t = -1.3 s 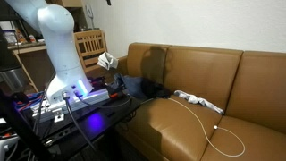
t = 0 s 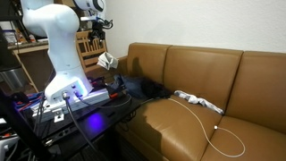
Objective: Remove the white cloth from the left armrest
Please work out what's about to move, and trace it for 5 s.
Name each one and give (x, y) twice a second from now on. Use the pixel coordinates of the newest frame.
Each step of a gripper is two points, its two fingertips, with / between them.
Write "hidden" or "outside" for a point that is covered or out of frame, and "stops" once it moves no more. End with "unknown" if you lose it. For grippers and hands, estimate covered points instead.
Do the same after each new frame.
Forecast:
white cloth: (108, 61) (108, 61) (108, 61) (108, 61) (108, 61) (108, 61) (108, 62) (109, 60) (111, 57) (115, 61) (119, 64)
black robot gripper: (91, 44)/(101, 44) (92, 48)/(101, 48) (91, 58)/(99, 60) (99, 53)/(104, 54) (101, 53)/(105, 54) (103, 55)/(106, 56) (106, 57)/(108, 57) (108, 55)/(110, 55) (110, 52)/(112, 52) (113, 55)/(115, 55) (117, 58)/(119, 58)

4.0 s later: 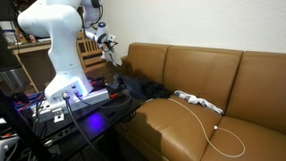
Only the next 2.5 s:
white cloth: (111, 57) (115, 61) (119, 64) (121, 66) (123, 68) (128, 72)
black robot gripper: (110, 52)/(112, 52) (113, 55)/(115, 55) (117, 58)/(119, 58) (119, 60)/(120, 60) (118, 60)/(120, 60) (119, 57)/(122, 59)

